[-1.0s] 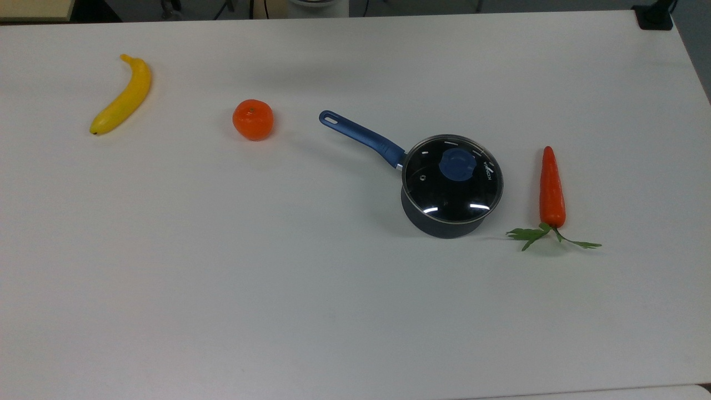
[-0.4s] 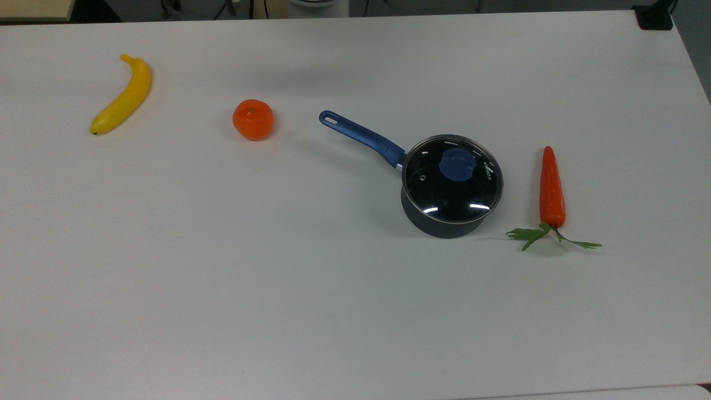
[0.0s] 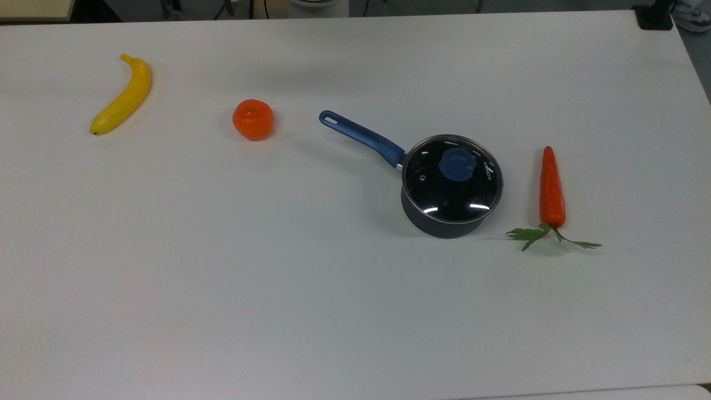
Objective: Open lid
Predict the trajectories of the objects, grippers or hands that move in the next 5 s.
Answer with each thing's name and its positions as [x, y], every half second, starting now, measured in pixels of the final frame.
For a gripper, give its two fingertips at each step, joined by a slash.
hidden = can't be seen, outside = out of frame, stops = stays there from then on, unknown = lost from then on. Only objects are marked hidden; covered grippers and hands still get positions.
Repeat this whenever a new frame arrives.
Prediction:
black two-finger gripper: [167, 4]/[231, 16] [168, 5]/[233, 16] [183, 11]/[248, 22] [239, 26]/[304, 36] [297, 59]/[360, 69] [339, 90]/[399, 105] [374, 122]/[431, 140] [403, 145]/[460, 164] [421, 153]/[479, 172] [431, 154]/[480, 171] [440, 158]/[476, 170]

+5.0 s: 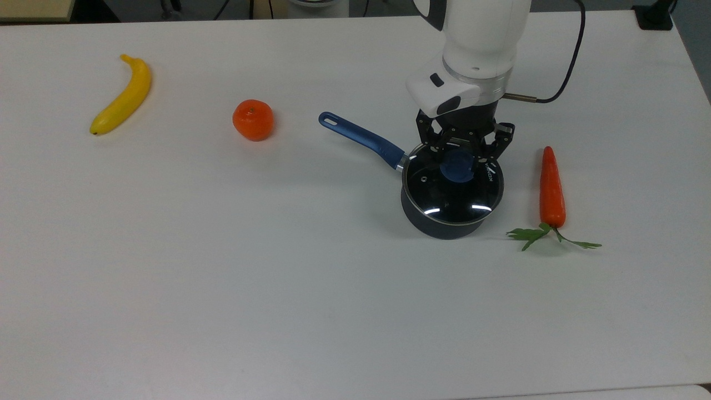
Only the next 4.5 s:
glass lid with blue knob: [453, 180] [454, 180] [451, 179] [455, 178] [389, 170] [246, 176] [212, 206] [216, 209] stops
black two-finger gripper: [440, 158]/[475, 170] [430, 158]/[484, 174] [438, 159]/[477, 172] [444, 157]/[481, 170] [371, 147]/[409, 160] [226, 153]/[258, 171] [192, 187]/[223, 206] [196, 190]/[228, 209] [190, 180]/[230, 203] [174, 157]/[224, 180]

